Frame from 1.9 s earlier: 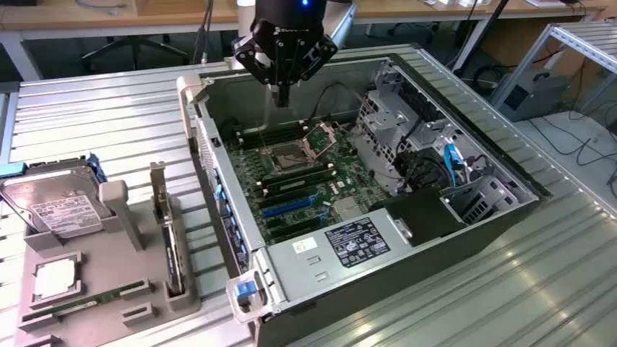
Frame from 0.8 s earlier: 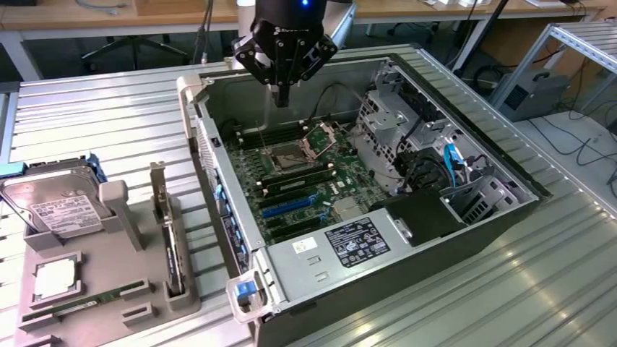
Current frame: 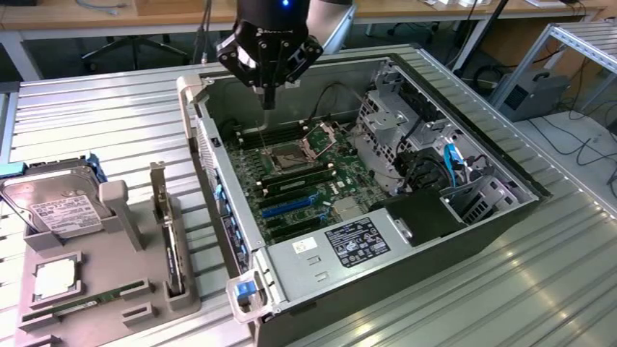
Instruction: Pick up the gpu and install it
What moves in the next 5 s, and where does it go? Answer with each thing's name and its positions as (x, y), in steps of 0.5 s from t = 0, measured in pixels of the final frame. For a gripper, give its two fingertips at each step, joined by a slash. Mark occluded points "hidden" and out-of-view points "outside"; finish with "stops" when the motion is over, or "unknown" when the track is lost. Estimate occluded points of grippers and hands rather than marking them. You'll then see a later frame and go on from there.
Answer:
gripper: (269, 102)/(268, 102) (255, 105)/(255, 105) (233, 108)/(233, 108) (211, 112)/(211, 112) (196, 114)/(195, 114) (178, 117)/(177, 117) (163, 120)/(163, 120) (150, 122)/(150, 122) (149, 122)/(148, 122) (149, 131)/(149, 131) (150, 143)/(149, 143)

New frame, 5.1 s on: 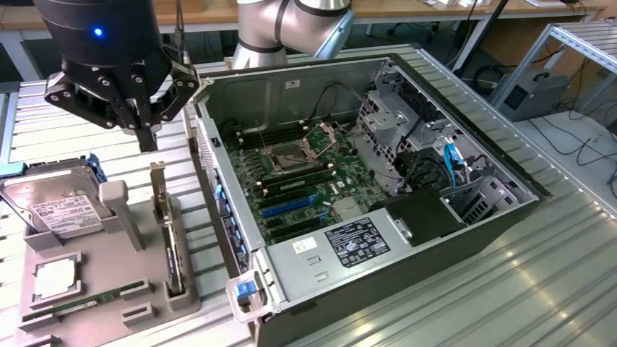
gripper: (150, 144)/(149, 144) (149, 157)/(149, 157) (150, 167)/(149, 167) (150, 169)/(150, 169) (151, 177)/(151, 178) (149, 179)/(148, 179) (149, 179)/(148, 179) (149, 179)/(148, 179) (152, 179)/(146, 180) (163, 179)/(136, 184) (167, 191)/(141, 197)

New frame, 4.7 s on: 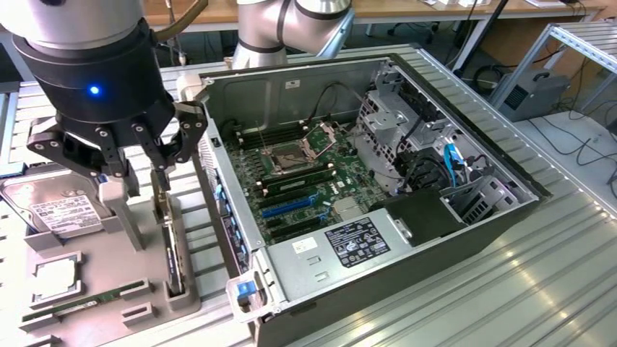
gripper: (165, 185)/(138, 190) (168, 194)/(142, 199) (170, 202)/(146, 207) (172, 208)/(148, 213) (173, 212)/(150, 217) (174, 215)/(151, 220) (180, 213)/(144, 221) (181, 219)/(147, 227) (183, 225)/(149, 232) stops

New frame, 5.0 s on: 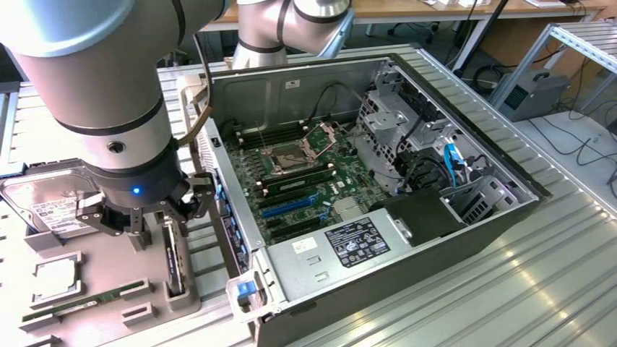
gripper: (183, 228)/(151, 236) (184, 233)/(152, 241) (184, 235)/(152, 242) (185, 238)/(153, 245) (185, 239)/(154, 247) (186, 241)/(155, 248) (186, 241)/(155, 248) (183, 242)/(159, 248) stops

